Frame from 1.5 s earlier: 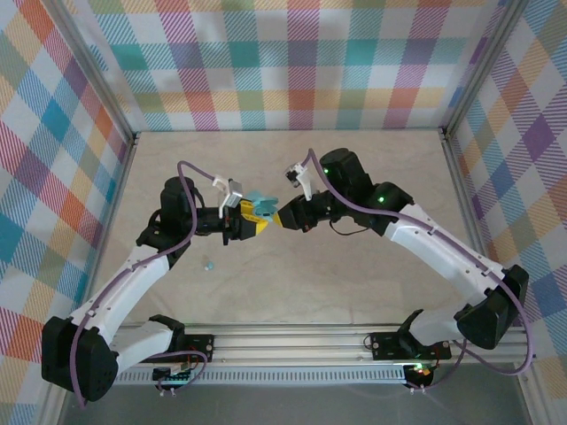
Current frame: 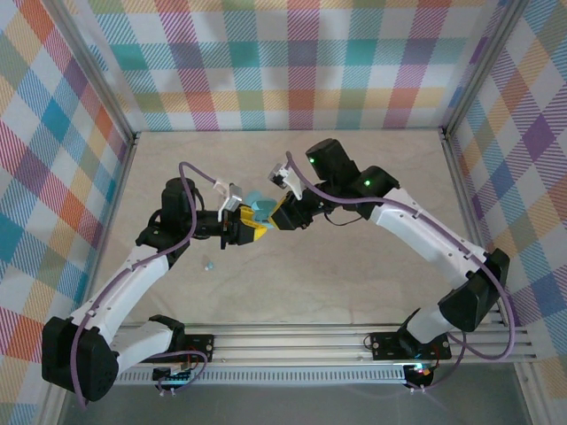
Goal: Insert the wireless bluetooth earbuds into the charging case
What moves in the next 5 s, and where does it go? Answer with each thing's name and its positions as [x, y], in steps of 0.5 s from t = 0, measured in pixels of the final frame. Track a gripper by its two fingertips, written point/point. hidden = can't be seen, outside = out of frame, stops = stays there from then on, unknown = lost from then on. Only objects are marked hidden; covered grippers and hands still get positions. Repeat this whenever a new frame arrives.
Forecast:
teal charging case: [264, 212] [264, 211] [264, 210] [264, 209] [266, 215] [263, 214] [261, 214] [256, 211] [244, 204] [227, 191] [211, 178]
robot's left gripper: [265, 221]/[266, 228] [265, 220]/[266, 227] [265, 219]/[266, 226] [265, 218]/[266, 225] [264, 217]/[266, 223] [263, 217]/[265, 224] [261, 219]/[263, 226] [257, 218]/[260, 225] [244, 211]/[248, 215] [223, 198]/[229, 199] [212, 189]/[218, 189]
robot's right gripper: [269, 222]/[272, 216] [268, 223]/[273, 215] [268, 221]/[276, 211] [267, 218]/[278, 207] [282, 203]/[295, 194] [271, 222]/[284, 211] [266, 214]/[279, 200] [265, 202]/[281, 191] [281, 182]/[296, 180] [257, 245]/[267, 243] [224, 273]/[234, 272]

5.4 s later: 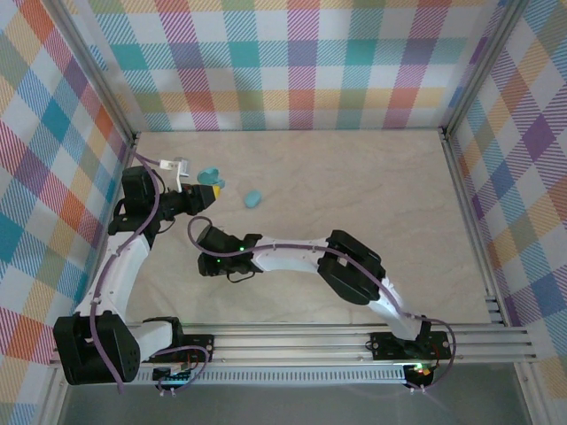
teal charging case: [210, 178] [210, 177] [210, 176] [210, 176] [214, 185] [227, 195] [240, 205] [247, 209] stops
robot's left gripper: [211, 189]/[217, 189] [212, 187]/[217, 188] [212, 187]/[217, 188] [212, 187]/[217, 187] [215, 195]/[220, 196] [230, 211]/[234, 214] [242, 214]/[246, 221] [247, 213]/[251, 220] stops
robot's right gripper: [204, 266]/[215, 264] [206, 267]/[216, 265] [204, 266]/[214, 264] [211, 264]/[217, 263] [260, 252]/[266, 251] [294, 228]/[300, 228] [282, 207]/[288, 206] [265, 208]/[270, 206] [251, 210]/[257, 208] [246, 212]/[252, 210] [243, 213]/[250, 210]

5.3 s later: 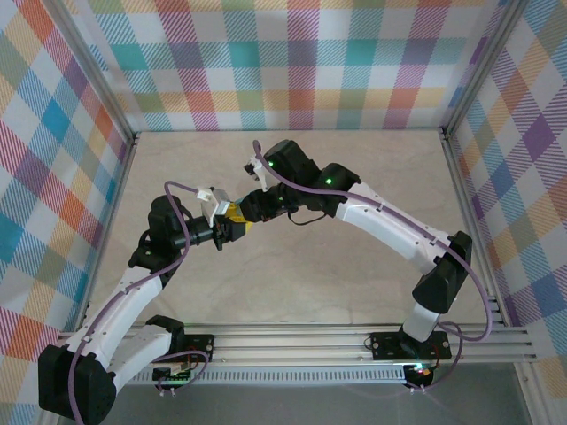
robot's right gripper: [242, 213]/[250, 210] [242, 211]/[248, 209] [240, 209]/[245, 208] [243, 206]/[246, 204] [242, 205]/[247, 204] [240, 207]/[248, 205] [245, 204]/[254, 201] [257, 184]/[265, 181] [250, 196]/[258, 193] [267, 197]/[280, 195] [263, 191]/[274, 195]

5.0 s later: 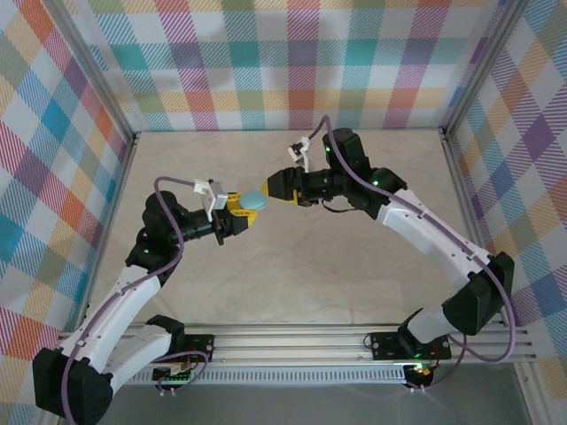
teal charging case: [252, 201] [255, 196] [257, 193] [266, 206] [275, 218] [279, 230] [271, 235] stops
robot's left gripper: [252, 203]/[256, 211] [256, 197]/[260, 205] [257, 194]/[262, 202] [247, 189]/[264, 215] [234, 200]/[254, 224] [218, 209]/[244, 224] [208, 211]/[236, 223] [199, 211]/[231, 217] [203, 195]/[234, 200] [196, 202]/[226, 207] [187, 205]/[217, 207]
robot's right gripper: [263, 191]/[274, 195] [254, 195]/[263, 202] [251, 195]/[255, 201] [263, 186]/[266, 191] [276, 197]/[282, 200] [267, 233]/[274, 236] [262, 235]/[275, 239] [278, 223]/[295, 224] [337, 193]/[368, 186] [373, 210]/[404, 208] [379, 206]/[410, 208]

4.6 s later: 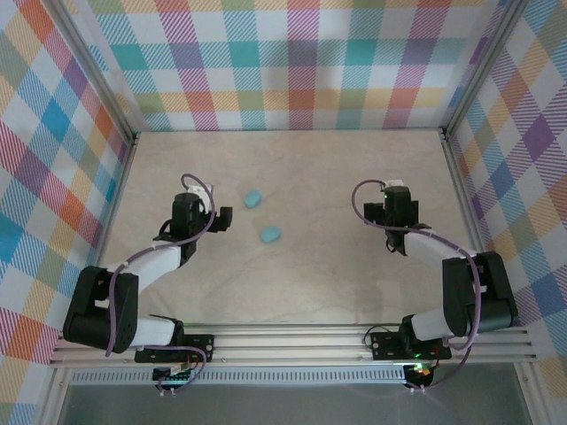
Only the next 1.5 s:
robot's left gripper: [194, 204]/[225, 208] [185, 204]/[216, 206] [187, 212]/[217, 214] [185, 211]/[214, 211]

